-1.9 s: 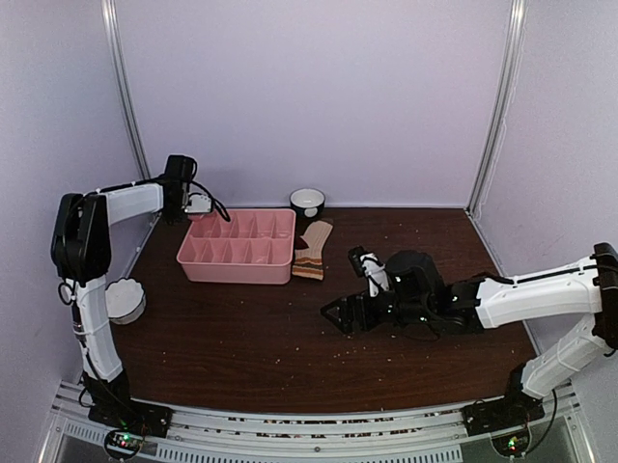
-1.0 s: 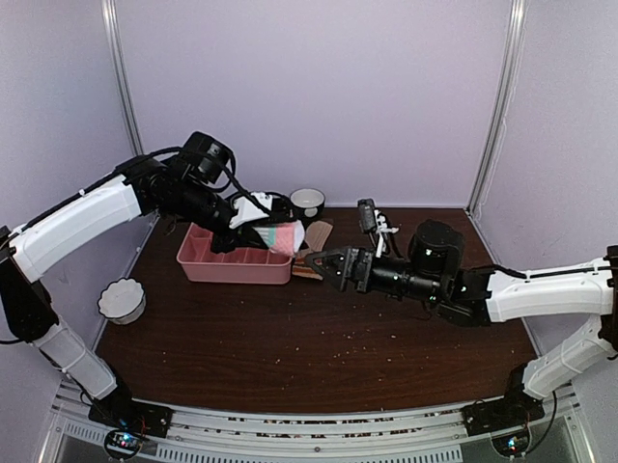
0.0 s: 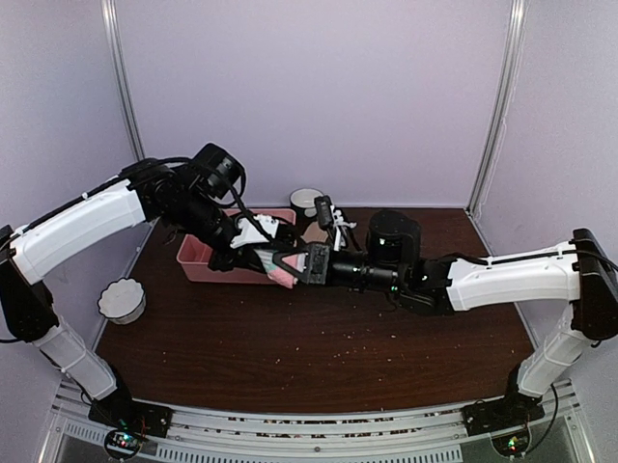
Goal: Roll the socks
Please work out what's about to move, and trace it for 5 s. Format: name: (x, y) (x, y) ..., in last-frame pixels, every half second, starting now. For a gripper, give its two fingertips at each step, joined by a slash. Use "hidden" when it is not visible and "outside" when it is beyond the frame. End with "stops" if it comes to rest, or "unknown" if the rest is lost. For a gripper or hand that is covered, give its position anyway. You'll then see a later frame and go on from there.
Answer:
pink rolled sock: (284, 267) (297, 268) (297, 255) (293, 254) (289, 252) (292, 242) (288, 245) (285, 247) (302, 233) (324, 214) (283, 217)
robot's left gripper: (270, 264)/(268, 270) (272, 238)/(265, 281) (278, 228)/(264, 251) (265, 204)/(258, 241) (266, 247)/(250, 283) (274, 226)/(261, 262) (274, 227)/(265, 250) (268, 237)/(267, 239) (270, 195)/(259, 243) (196, 169)/(221, 201) (251, 233)/(251, 211)
robot's right gripper: (276, 256)/(280, 257) (301, 261)/(302, 262) (305, 245)/(306, 245) (298, 243)/(300, 244) (289, 242)/(289, 245) (289, 234)/(288, 238) (285, 238)/(285, 243) (284, 241)/(284, 246) (286, 237)/(286, 241) (327, 205)/(332, 205) (296, 202)/(304, 197)

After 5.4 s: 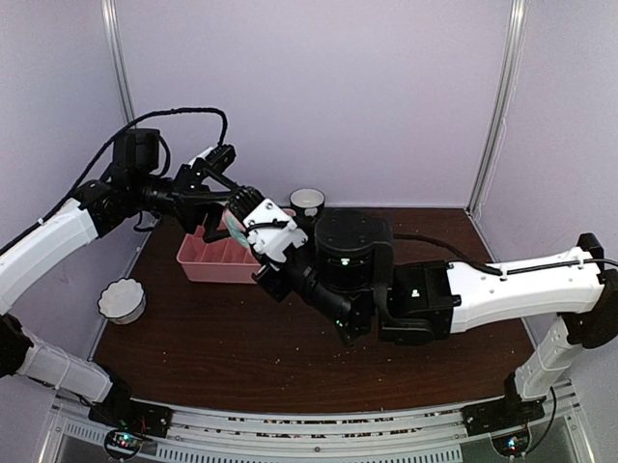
pink rolled sock: (243, 220) (248, 204) (244, 201) (228, 215) (248, 211) (245, 213) (241, 216) (238, 220) (233, 212) (220, 199) (198, 193)
robot's left gripper: (250, 226)/(240, 192) (239, 239)/(231, 204) (240, 234)/(231, 197) (239, 227)/(228, 193) (237, 218)/(223, 190) (238, 229)/(224, 203) (237, 232)/(225, 211) (237, 227)/(227, 207) (234, 216)/(228, 204) (220, 198)/(219, 197) (191, 203)/(194, 203)
robot's right gripper: (249, 230)/(256, 223) (272, 208)/(279, 201) (233, 220)/(240, 213) (228, 228)/(235, 222) (249, 211)/(256, 207) (246, 213)/(253, 210) (239, 218)/(245, 214) (235, 224)/(241, 221) (237, 212)/(243, 210) (232, 216)/(262, 208) (289, 235)/(328, 229)

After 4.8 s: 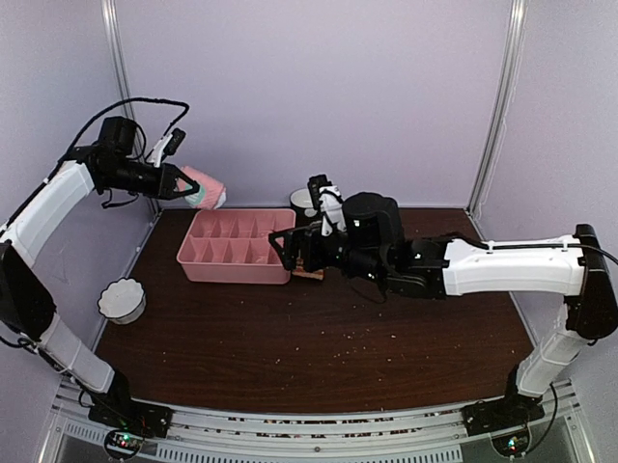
pink rolled sock: (202, 188) (190, 202) (194, 205) (203, 215) (203, 222) (197, 224) stops
robot's left gripper: (196, 189)/(198, 189) (184, 200)/(187, 201) (190, 204)/(193, 205) (199, 212)/(203, 213) (204, 219)/(208, 220) (192, 220)/(195, 221) (193, 232)/(196, 233) (190, 231)/(203, 233) (182, 216)/(201, 220) (180, 212)/(196, 218) (166, 212)/(192, 222)
robot's right gripper: (270, 237)/(310, 229) (298, 244)/(337, 238) (305, 261)/(344, 255) (310, 269)/(348, 265) (311, 271)/(349, 268) (311, 273)/(348, 270) (306, 273)/(344, 269) (307, 275)/(344, 270) (309, 273)/(346, 269) (316, 265)/(353, 264) (305, 247)/(337, 248)

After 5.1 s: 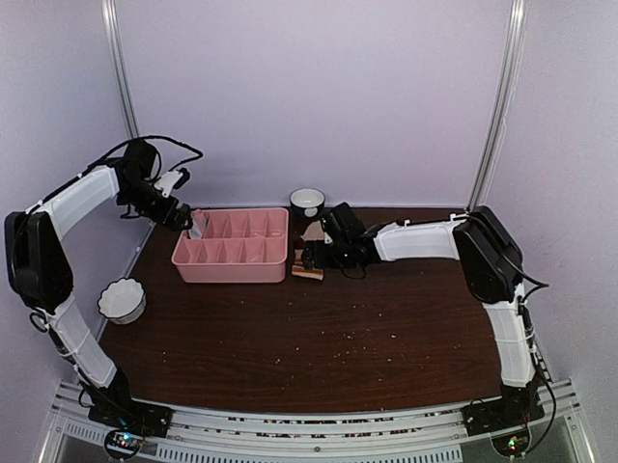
beige striped sock: (312, 250) (312, 250) (310, 251) (322, 268) (326, 275) (326, 280) (325, 283) (324, 286) (324, 295) (324, 307) (324, 316)
robot's left gripper: (167, 215)/(192, 226) (181, 231)/(199, 242) (169, 231)/(186, 248) (177, 254)/(190, 272) (213, 282)/(219, 306) (282, 247)/(287, 267) (321, 268)/(326, 281) (323, 279)/(326, 285) (330, 302)/(333, 304) (330, 309)/(334, 312) (293, 281)/(298, 289)
robot's right gripper: (305, 256)/(335, 257) (306, 264)/(326, 266) (311, 268)/(321, 270) (338, 296)/(338, 296) (322, 320)/(339, 318) (341, 321)/(372, 315) (328, 312)/(348, 314) (318, 300)/(332, 307) (307, 317)/(315, 325) (320, 308)/(331, 314) (344, 303)/(373, 303)

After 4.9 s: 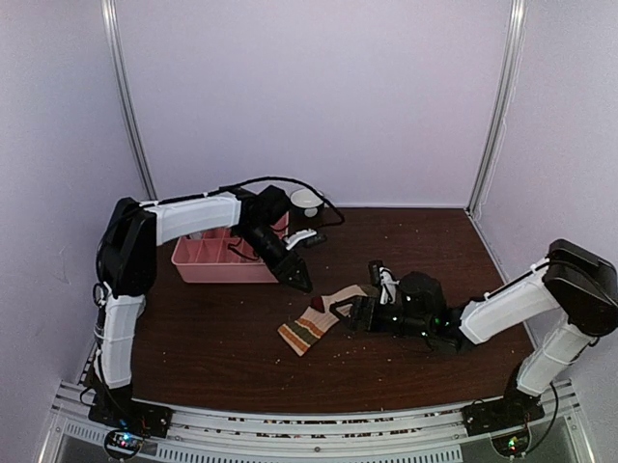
beige striped sock: (324, 316) (324, 316) (324, 316) (323, 316) (324, 317) (325, 317) (327, 318) (330, 319) (331, 318) (337, 315) (339, 313)
robot's left gripper: (305, 285)/(311, 292) (273, 323)/(279, 332) (283, 322)/(287, 330) (288, 324)/(291, 330) (291, 333)/(295, 336) (280, 315)/(283, 322) (286, 335)/(290, 340) (298, 339)/(300, 342) (304, 342)/(304, 342) (312, 324)/(312, 324) (317, 315)/(317, 315)
robot's right gripper: (331, 309)/(353, 311) (375, 298)/(403, 302) (337, 302)/(348, 301) (342, 310)/(343, 310) (344, 310)/(344, 310) (347, 311)/(348, 311) (348, 311)/(348, 311) (347, 313)/(348, 313) (349, 313)/(350, 313) (352, 300)/(378, 300) (326, 337)/(343, 336)

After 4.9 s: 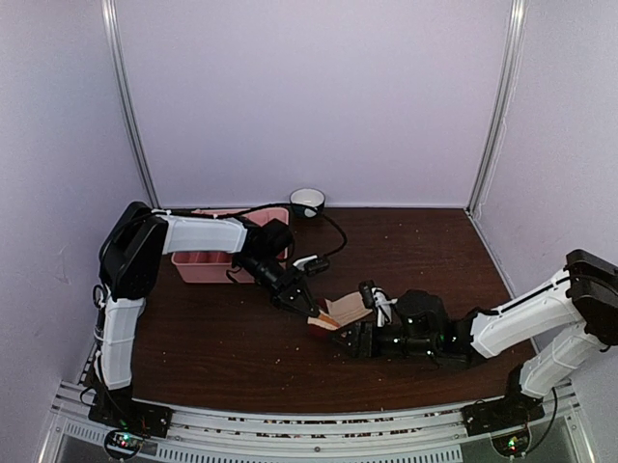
beige striped sock: (339, 313) (339, 313) (341, 323) (343, 332) (344, 342) (338, 339) (327, 330) (316, 322) (313, 319) stops
robot's left gripper: (317, 315)/(317, 315) (318, 314)/(318, 314) (297, 313)/(300, 312) (328, 283)/(331, 290) (342, 323)/(344, 330) (332, 307)/(335, 312) (309, 291)/(315, 298) (315, 290)/(324, 302) (292, 308)/(300, 333) (291, 321)/(297, 344) (277, 328)/(278, 354)
robot's right gripper: (328, 336)/(345, 334) (317, 338)/(324, 338) (328, 354)/(329, 354) (334, 389)/(335, 389) (339, 396)/(340, 396) (327, 389)/(328, 389) (310, 375)/(318, 376) (336, 389)/(352, 375) (330, 383)/(339, 355) (321, 376)/(323, 362) (312, 370)/(313, 362)

